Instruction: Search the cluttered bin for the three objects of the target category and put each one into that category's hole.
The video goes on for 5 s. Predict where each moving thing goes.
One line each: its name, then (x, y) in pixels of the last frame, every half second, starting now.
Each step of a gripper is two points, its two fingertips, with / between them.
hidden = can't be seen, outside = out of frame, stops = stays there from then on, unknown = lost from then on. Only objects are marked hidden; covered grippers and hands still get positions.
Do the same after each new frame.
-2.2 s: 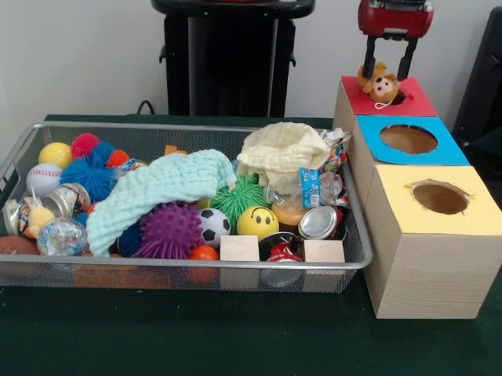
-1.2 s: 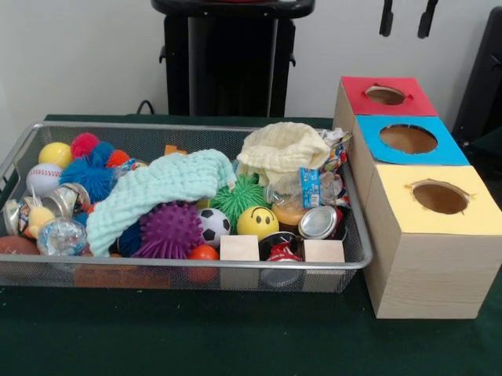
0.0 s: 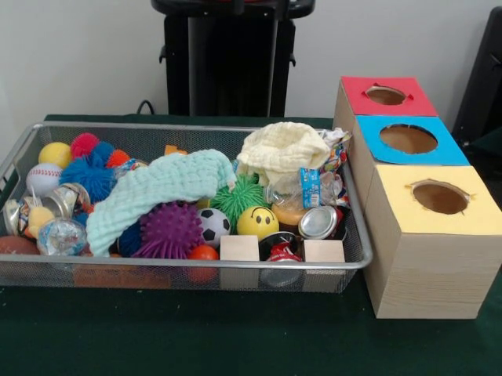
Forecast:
gripper: (274, 17)/(242, 11) (217, 38)/(182, 33) (212, 79)/(173, 76) (218, 119)/(177, 118) (225, 148)/(186, 149) (190, 157)/(152, 157) (140, 156)/(103, 155) (105, 164)/(70, 163) (97, 185)/(63, 187) (101, 204)/(67, 208) (96, 214)/(63, 219)

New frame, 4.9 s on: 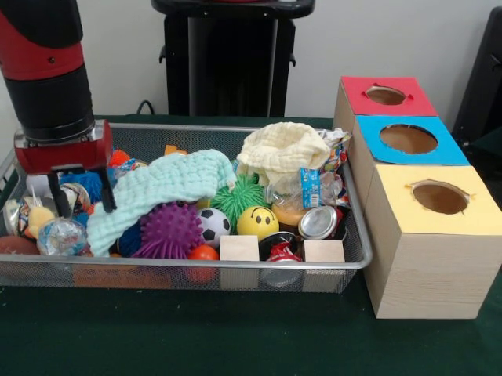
yellow plush animal: (42, 223) (42, 223) (42, 224) (44, 227) (47, 240) (49, 246) (50, 248) (53, 250) (59, 255) (63, 257) (64, 256)
crushed clear plastic bottle: (62, 239) (62, 239) (62, 239) (62, 239) (63, 240) (64, 240) (67, 241) (71, 241) (80, 242) (97, 241) (109, 242)
crushed silver can: (64, 202) (64, 202) (64, 202) (64, 203) (64, 206) (63, 208) stops
gripper: (100, 214)/(67, 219) (68, 209)/(35, 213) (49, 204)/(17, 208) (66, 219)/(35, 223) (70, 238)/(40, 242) (68, 244)/(37, 248) (68, 248)/(38, 252) (71, 247)/(41, 251) (57, 250)/(55, 250) (79, 251)/(48, 257) (78, 246)/(45, 252)

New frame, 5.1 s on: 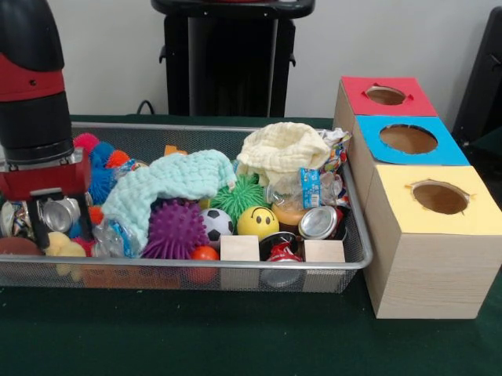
crushed clear plastic bottle: (112, 242) (103, 244) (103, 244) (109, 246) (109, 246) (105, 245) (105, 245) (105, 245) (113, 246) (127, 249) (127, 250)
gripper: (81, 242)/(47, 248) (67, 244)/(67, 244) (68, 251)/(68, 251) (97, 255)/(62, 262) (95, 249)/(58, 255) (81, 226)/(43, 231) (68, 223)/(31, 228) (63, 223)/(28, 227) (89, 234)/(56, 239) (108, 245)/(77, 251) (102, 246)/(71, 252)

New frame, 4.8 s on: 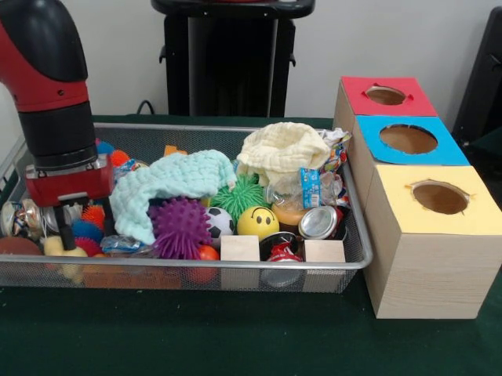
gripper: (105, 246)/(74, 252) (102, 246)/(71, 253) (104, 260)/(73, 267) (103, 265)/(72, 272) (100, 263)/(69, 270) (87, 254)/(53, 261) (89, 257)/(55, 263) (92, 261)/(59, 268) (97, 269)/(65, 276) stops

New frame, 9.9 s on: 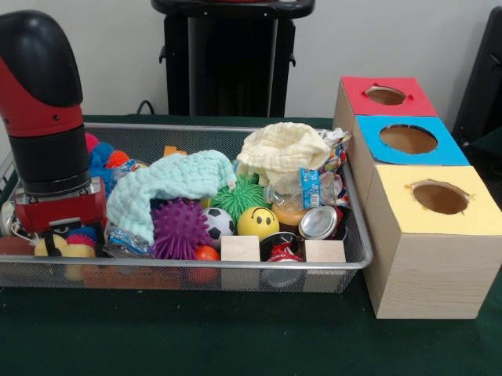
yellow plush animal: (65, 256) (65, 256) (64, 256) (64, 256) (56, 252) (52, 248) (53, 241) (53, 237) stops
crushed clear plastic bottle: (127, 246) (127, 246) (126, 246) (125, 246) (110, 246) (103, 246) stops
brown rectangular block: (131, 275) (131, 275) (130, 275) (129, 275) (119, 275) (114, 275) stops
gripper: (96, 270)/(63, 278) (95, 270)/(63, 277) (95, 270)/(62, 277) (94, 270)/(61, 277) (66, 274)/(66, 274) (62, 274)/(62, 274) (50, 254)/(50, 254) (33, 229)/(33, 229) (45, 229)/(43, 229) (69, 230)/(37, 235) (63, 231)/(32, 236)

